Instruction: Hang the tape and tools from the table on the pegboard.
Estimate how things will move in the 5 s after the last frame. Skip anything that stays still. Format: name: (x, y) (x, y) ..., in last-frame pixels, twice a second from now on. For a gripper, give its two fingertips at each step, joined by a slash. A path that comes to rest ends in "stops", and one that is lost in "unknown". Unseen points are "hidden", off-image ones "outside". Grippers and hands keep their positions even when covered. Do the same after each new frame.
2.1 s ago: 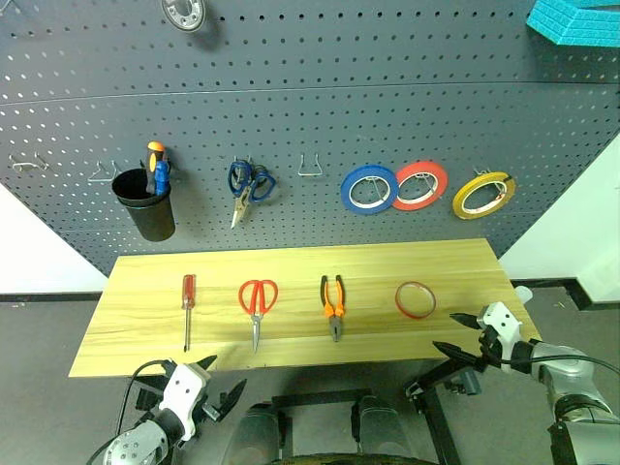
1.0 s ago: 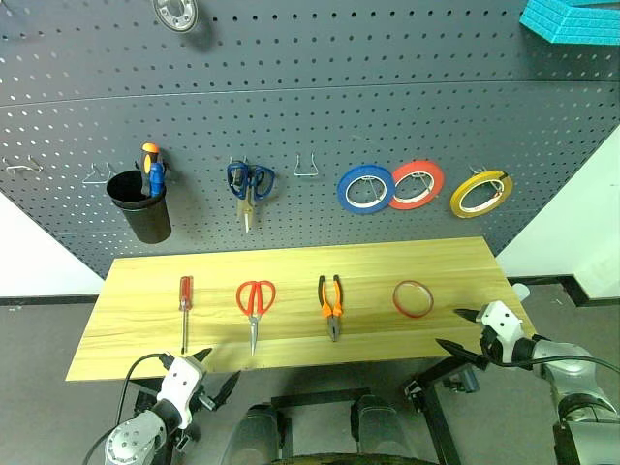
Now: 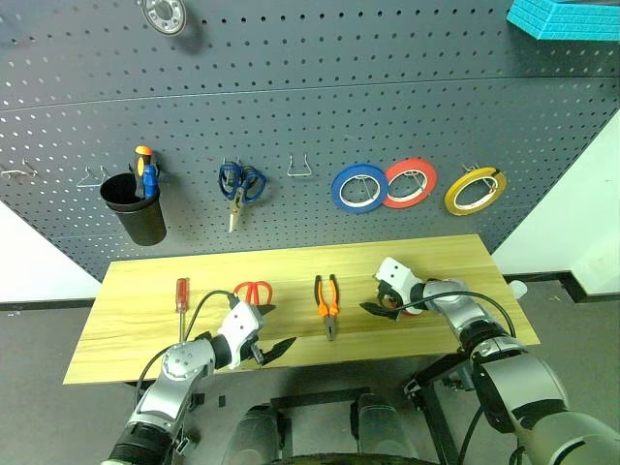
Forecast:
thin red tape roll: (409, 297) (410, 297) (411, 297) (420, 283) (428, 226) (418, 207) (409, 191) (406, 187) (412, 183) stops
orange and black pliers: (327, 306) (328, 306) (328, 306) (329, 307) (327, 306) (327, 307) (326, 307) (325, 306) (326, 302) (333, 298) (327, 279)
left gripper: (276, 306)/(296, 337) (263, 312)/(285, 341) (263, 307)/(285, 337) (260, 304)/(283, 333) (253, 284)/(281, 311) (250, 275)/(278, 301) (242, 273)/(269, 299) (216, 301)/(241, 326) (209, 318)/(234, 344) (207, 315)/(233, 340) (203, 299)/(232, 322)
right gripper: (374, 277)/(359, 304) (393, 289)/(382, 312) (402, 297)/(395, 316) (412, 290)/(410, 298) (421, 248)/(417, 256) (394, 261)/(392, 279) (365, 276)/(363, 302) (332, 290)/(322, 316) (318, 277)/(312, 309) (323, 275)/(323, 303) (318, 259)/(320, 285)

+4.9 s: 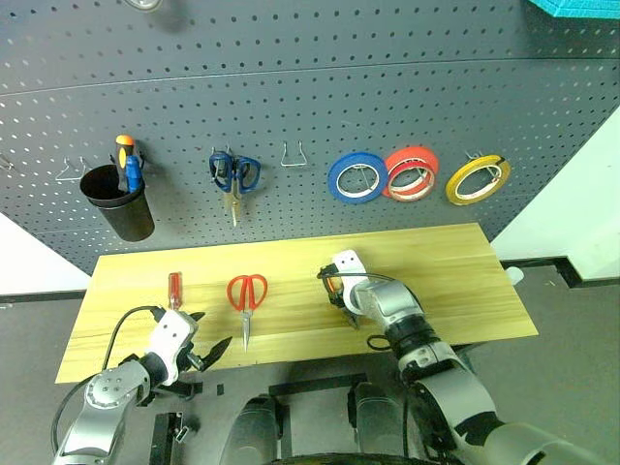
orange and black pliers: (339, 295) (280, 213) (250, 131) (266, 124) (282, 117) (285, 130) (286, 148) stops
left gripper: (205, 313)/(232, 336) (196, 241)/(232, 264) (191, 206)/(233, 229) (192, 216)/(235, 239) (193, 226)/(236, 248) (190, 235)/(234, 256) (189, 250)/(232, 268) (210, 281)/(247, 293) (231, 312)/(262, 318) (235, 312)/(251, 312) (235, 315)/(249, 315)
right gripper: (327, 274)/(332, 298) (280, 197)/(272, 231) (263, 121)/(241, 161) (278, 115)/(254, 148) (293, 109)/(267, 134) (296, 119)/(268, 154) (299, 145)/(275, 195) (324, 216)/(315, 265) (349, 287)/(356, 335) (354, 284)/(357, 331) (349, 265)/(351, 315)

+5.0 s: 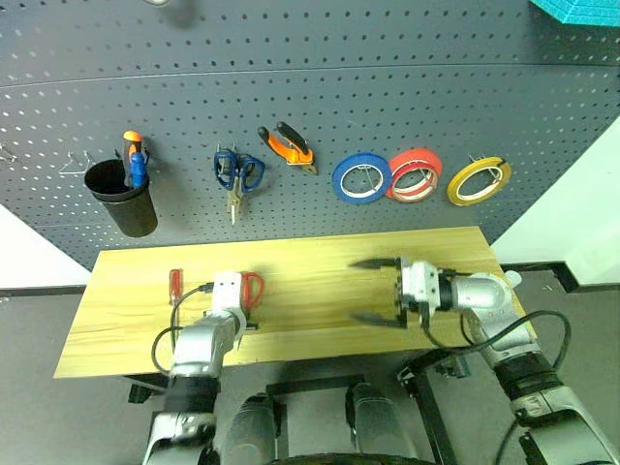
thin red tape roll: (414, 180) (423, 182) (426, 183) (422, 183) (419, 183) (415, 182) stops
orange and black pliers: (290, 149) (299, 148) (302, 148) (299, 148) (296, 150) (292, 150) stops
red-handled scissors: (243, 303) (208, 238) (189, 178) (227, 190) (240, 189) (232, 190) (225, 190) (219, 191) (222, 191) stops
red-handled screwdriver: (175, 306) (181, 303) (183, 302) (181, 303) (179, 305) (175, 307) (171, 308) (154, 282) (128, 207) (102, 132) (118, 155)
left gripper: (235, 315)/(249, 315) (202, 251)/(217, 253) (186, 191)/(203, 196) (207, 212)/(226, 217) (171, 262)/(206, 264) (154, 292)/(183, 294) (158, 297)/(176, 298) (145, 272)/(161, 273) (116, 198)/(136, 200) (87, 123)/(112, 127) (94, 130)/(133, 143)
right gripper: (349, 265)/(351, 315) (346, 203)/(340, 258) (344, 198)/(337, 253) (346, 202)/(339, 256) (347, 227)/(340, 278) (351, 245)/(345, 294) (353, 246)/(346, 294) (351, 232)/(345, 282) (351, 221)/(345, 272) (350, 210)/(345, 263) (355, 214)/(350, 264)

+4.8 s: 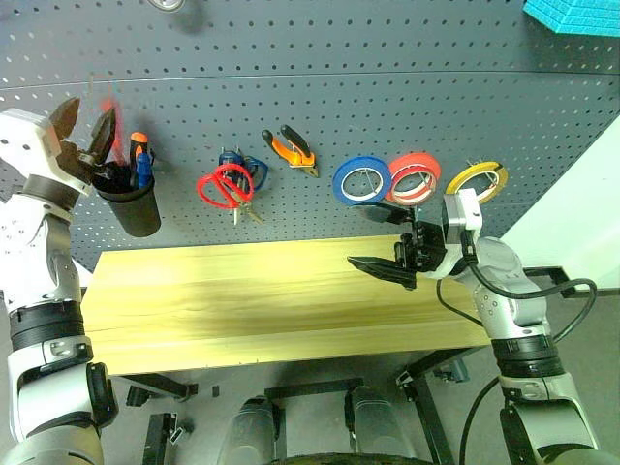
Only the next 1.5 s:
red-handled screwdriver: (115, 145) (122, 170) (137, 172) (135, 180)
left gripper: (78, 97)/(114, 107) (117, 180)/(161, 198) (174, 323)/(207, 335) (178, 334)/(211, 346)
right gripper: (352, 205)/(347, 258) (360, 227)/(355, 274) (418, 274)/(403, 306) (444, 287)/(424, 315)

